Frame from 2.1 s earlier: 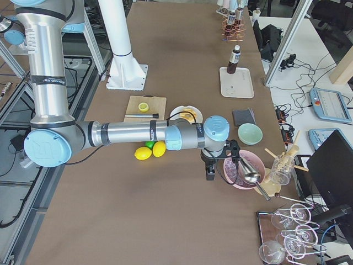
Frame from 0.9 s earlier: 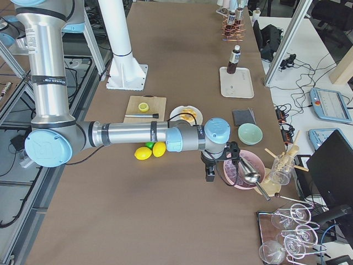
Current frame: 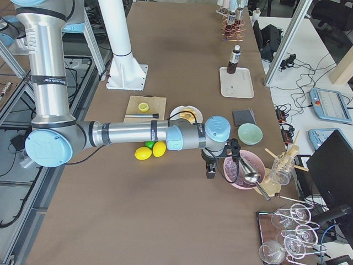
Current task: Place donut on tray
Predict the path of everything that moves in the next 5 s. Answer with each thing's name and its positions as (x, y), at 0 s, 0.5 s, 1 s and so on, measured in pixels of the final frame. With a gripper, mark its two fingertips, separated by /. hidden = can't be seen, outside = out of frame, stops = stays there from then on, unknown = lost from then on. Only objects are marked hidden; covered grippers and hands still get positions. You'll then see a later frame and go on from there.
black robot gripper: (211, 178)/(211, 174) (211, 178)/(211, 174) (210, 179)/(210, 175) (210, 179)/(210, 175) (209, 175)/(209, 171) (203, 163)/(203, 159) (198, 151)/(198, 147) (194, 143)/(194, 139) (190, 141)/(190, 137) (186, 139)/(186, 135) (184, 136)/(184, 132)

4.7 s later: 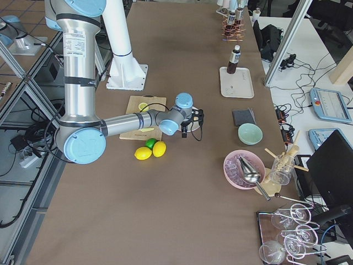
white plate: (186, 119) (187, 117) (190, 114) (206, 103) (222, 92) (234, 84) (239, 80) (237, 82) stops
black robot gripper: (184, 137)/(184, 134) (185, 134)/(185, 131) (187, 130)/(187, 127) (202, 118)/(202, 115) (218, 106)/(218, 103) (227, 96)/(227, 93) (231, 90)/(231, 87) (228, 91)/(229, 89) (226, 91)/(227, 89) stops

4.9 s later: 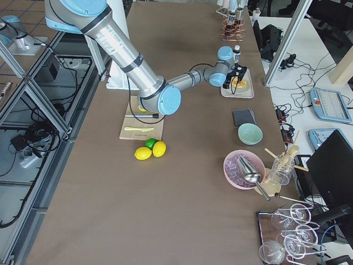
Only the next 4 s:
black robot gripper: (226, 89)/(226, 86) (221, 96)/(222, 92) (218, 115)/(219, 112) (217, 140)/(217, 136) (212, 165)/(212, 161) (199, 189)/(199, 185) (196, 195)/(196, 191) stops

